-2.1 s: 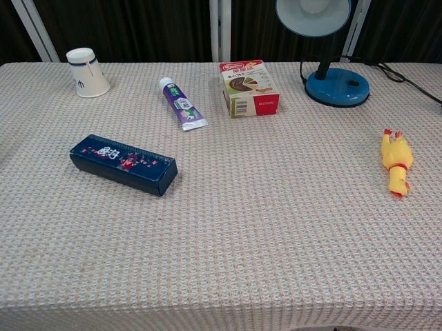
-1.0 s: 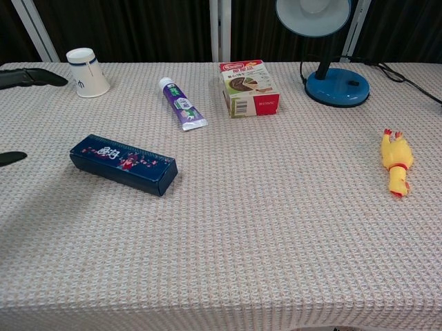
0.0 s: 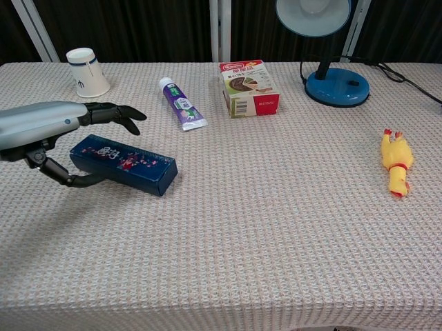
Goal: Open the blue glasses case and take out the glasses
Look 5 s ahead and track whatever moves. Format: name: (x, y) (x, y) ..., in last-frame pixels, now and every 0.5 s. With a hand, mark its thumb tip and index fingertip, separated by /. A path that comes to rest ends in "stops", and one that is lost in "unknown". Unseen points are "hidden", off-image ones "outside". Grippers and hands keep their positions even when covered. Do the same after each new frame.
blue glasses case: (124, 165) (124, 165) (123, 166) (123, 166) (123, 166) (125, 167) (130, 167) (131, 167) (131, 168) (137, 164) (137, 163)
five-fingered robot hand: (106, 177)/(146, 118) (113, 177)/(150, 125) (116, 176)/(152, 126) (117, 174)/(153, 127) (120, 172)/(154, 129) (123, 171)/(156, 133) (129, 168)/(154, 143) (132, 164)/(154, 147) (136, 161)/(158, 144) (147, 148)/(172, 119) (147, 133)/(175, 90)

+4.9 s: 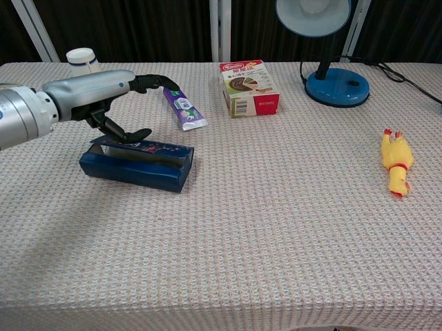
blue glasses case: (137, 164) (139, 157) (142, 154) (142, 156) (124, 161) (121, 175) (121, 175) (121, 175) (121, 175) (108, 172) (95, 167)
black wire-frame glasses: hidden (141, 169) (141, 169) (141, 169) (128, 173) (127, 184) (127, 184) (127, 184) (127, 184) (122, 176) (117, 165)
five-fingered robot hand: (151, 130)/(178, 90) (133, 142)/(164, 90) (93, 146)/(127, 98) (75, 175)/(115, 132) (55, 189)/(99, 144) (55, 205)/(106, 157) (105, 163)/(156, 110) (140, 177)/(192, 132) (153, 190)/(202, 150) (142, 170)/(184, 136) (137, 144)/(172, 116)

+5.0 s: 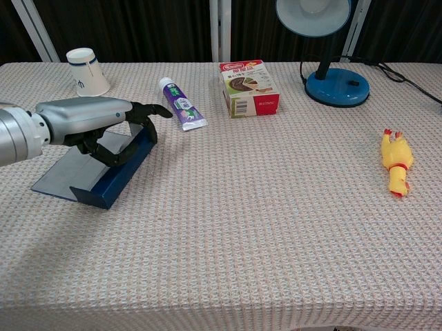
blue glasses case: (95, 167) (84, 164) (75, 169) (65, 179) (59, 190) (57, 198) stops
black wire-frame glasses: (117, 165) (108, 157) (96, 153) (80, 158) (67, 166) (61, 174) stops
five-fingered robot hand: (137, 144)/(172, 116) (119, 130)/(151, 104) (95, 127)/(126, 103) (62, 130)/(97, 108) (42, 141)/(79, 122) (35, 146)/(73, 120) (53, 151)/(84, 96) (76, 157)/(99, 105) (78, 161)/(97, 113) (77, 161)/(97, 117) (78, 161)/(97, 120)

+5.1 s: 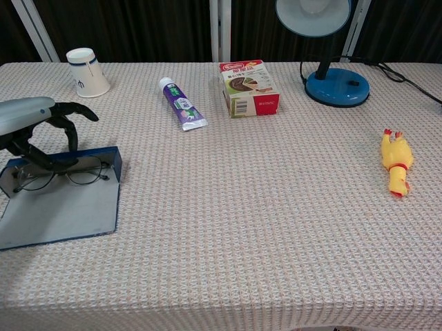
blue glasses case: (57, 197) (79, 192) (81, 177) (85, 164) (90, 154) (95, 157) (93, 159) stops
black wire-frame glasses: (61, 174) (67, 175) (71, 162) (82, 163) (99, 174) (110, 185) (108, 181) (106, 176) stops
five-fingered robot hand: (78, 161)/(97, 120) (81, 157)/(99, 121) (84, 142)/(103, 103) (90, 131)/(114, 91) (99, 125)/(127, 84) (102, 124)/(129, 85) (97, 128)/(120, 76) (92, 132)/(107, 68) (95, 139)/(109, 73) (105, 164)/(121, 104) (111, 174)/(124, 116)

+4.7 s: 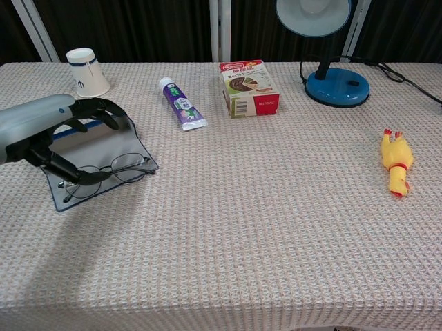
black wire-frame glasses: (106, 176) (106, 176) (106, 176) (106, 176) (106, 176) (106, 178) (102, 178) (102, 174) (108, 169) (154, 186) (192, 204)
five-fingered robot hand: (110, 174)/(125, 114) (111, 173)/(123, 117) (112, 177)/(122, 123) (114, 183)/(124, 130) (115, 183)/(127, 133) (116, 179)/(128, 137) (116, 177)/(127, 146) (119, 175)/(129, 150) (125, 171)/(135, 149) (172, 190)/(184, 169) (202, 207)/(220, 177)

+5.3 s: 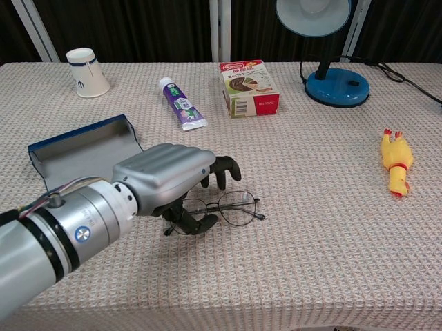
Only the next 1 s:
five-fingered robot hand: (216, 217)/(238, 179) (163, 142)/(186, 70) outside

